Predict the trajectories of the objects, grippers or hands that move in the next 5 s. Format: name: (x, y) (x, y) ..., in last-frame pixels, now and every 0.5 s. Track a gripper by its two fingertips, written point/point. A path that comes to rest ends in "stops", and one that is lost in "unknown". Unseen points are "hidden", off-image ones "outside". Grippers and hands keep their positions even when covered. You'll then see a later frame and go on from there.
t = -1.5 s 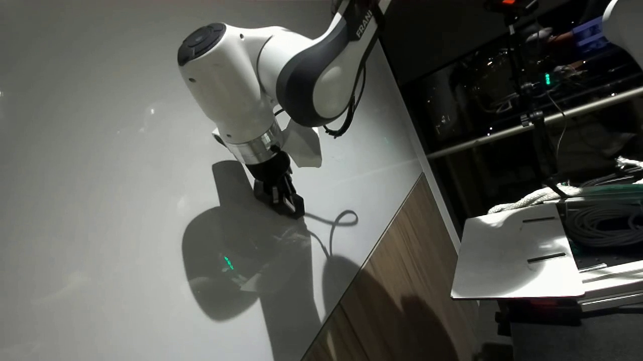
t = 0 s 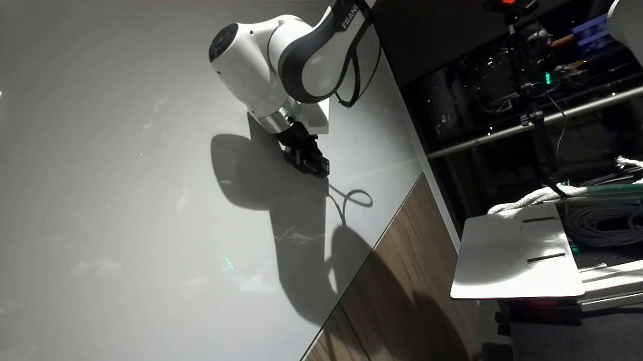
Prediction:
dark rectangular whiteboard eraser: (306, 162) (332, 149) (365, 153) (409, 185) (454, 218) (469, 232) (473, 239) (469, 248) stops
gripper: (318, 156)/(317, 171) (348, 131)/(346, 144) (362, 151)/(358, 162) (420, 180)/(416, 192) (470, 214)/(467, 226) (487, 227)/(485, 239) (491, 233)/(490, 245) (483, 232)/(482, 252) (476, 234)/(474, 256) (466, 236)/(472, 260) (466, 225)/(480, 250)

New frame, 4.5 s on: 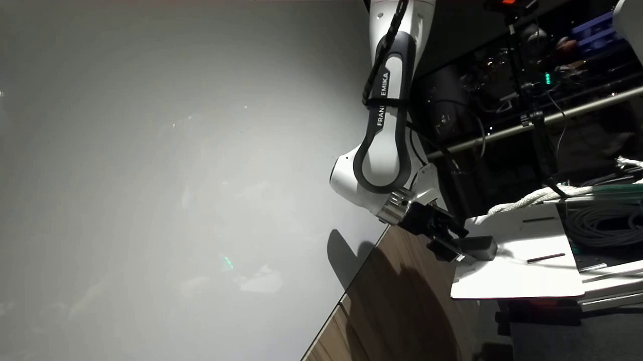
gripper: (466, 235)/(473, 260) (466, 224)/(480, 249) (466, 226)/(481, 251) (477, 224)/(494, 249) (490, 232)/(508, 257) (491, 235)/(509, 259) (467, 213)/(483, 235) (437, 192)/(450, 213) (428, 175)/(438, 194) stops

